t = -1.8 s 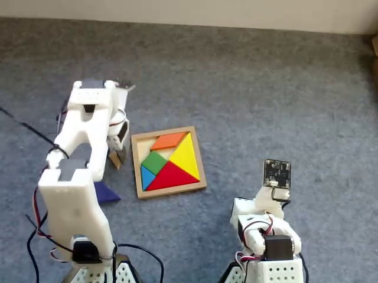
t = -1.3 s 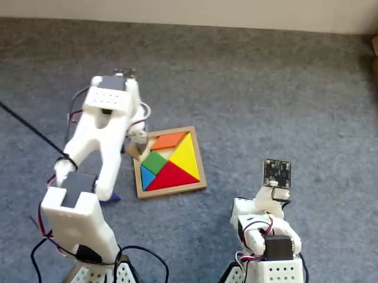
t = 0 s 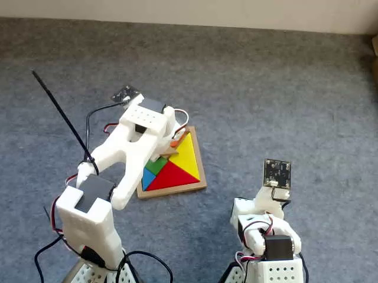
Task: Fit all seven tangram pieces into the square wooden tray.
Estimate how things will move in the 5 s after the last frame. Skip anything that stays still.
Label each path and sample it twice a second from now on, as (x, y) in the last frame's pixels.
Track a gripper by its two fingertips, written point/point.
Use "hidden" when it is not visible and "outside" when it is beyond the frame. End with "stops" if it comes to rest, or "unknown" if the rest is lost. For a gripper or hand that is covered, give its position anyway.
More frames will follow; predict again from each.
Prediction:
left gripper: (160, 155)/(172, 146) (160, 153)/(180, 135) (159, 152)/(189, 124) (159, 154)/(191, 127) (160, 158)/(192, 134) (158, 164)/(192, 142) (155, 167)/(194, 142) (158, 156)/(199, 129) (159, 153)/(198, 125) (158, 150)/(198, 120) (162, 153)/(204, 127)

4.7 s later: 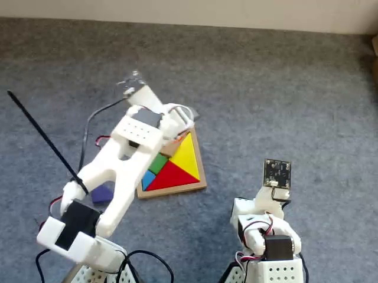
left gripper: (157, 147)/(199, 116) (166, 156)/(207, 134) (162, 153)/(203, 127) (158, 149)/(200, 121) (154, 146)/(197, 114) (131, 154)/(171, 121) (151, 161)/(192, 129) (143, 150)/(184, 117) (139, 155)/(179, 123) (151, 153)/(193, 122) (138, 154)/(174, 126)

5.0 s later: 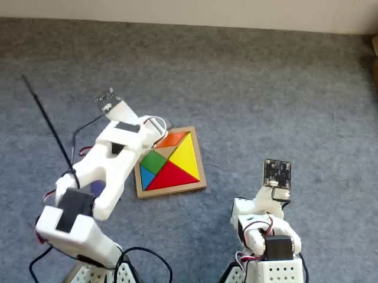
left gripper: (138, 154)/(174, 126) (150, 152)/(191, 124) (137, 153)/(181, 122) (110, 170)/(152, 136) (102, 190)/(139, 162) (93, 211)/(127, 187) (92, 217)/(123, 196) (89, 202)/(117, 181) (91, 190)/(103, 180) (95, 186)/(103, 180) (98, 187)/(106, 181)

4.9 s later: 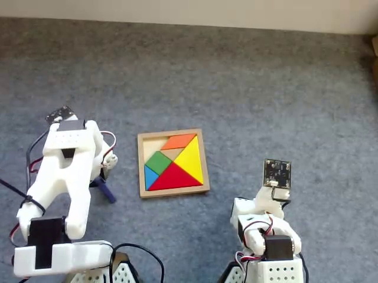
purple triangle: (103, 188) (110, 192) hidden hidden (152, 161) (159, 153) (157, 149) (154, 146) stops
left gripper: (97, 186)/(105, 180) (105, 189)/(112, 184) (121, 173)/(129, 172) (137, 158)/(145, 160) (151, 156)/(160, 161) (150, 150)/(160, 154) (146, 147)/(159, 151) (143, 145)/(159, 149) (130, 152)/(150, 153) (123, 155)/(145, 151) (115, 164)/(140, 152)

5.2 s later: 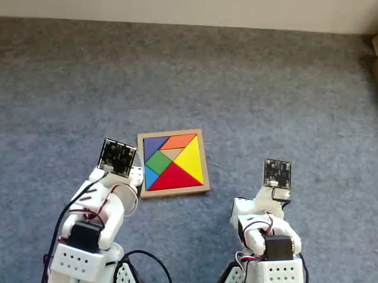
left gripper: (112, 169)/(138, 153) (98, 172)/(131, 152) (98, 173)/(129, 161) (100, 177)/(125, 170) (103, 181)/(120, 179) (105, 184)/(117, 185) stops

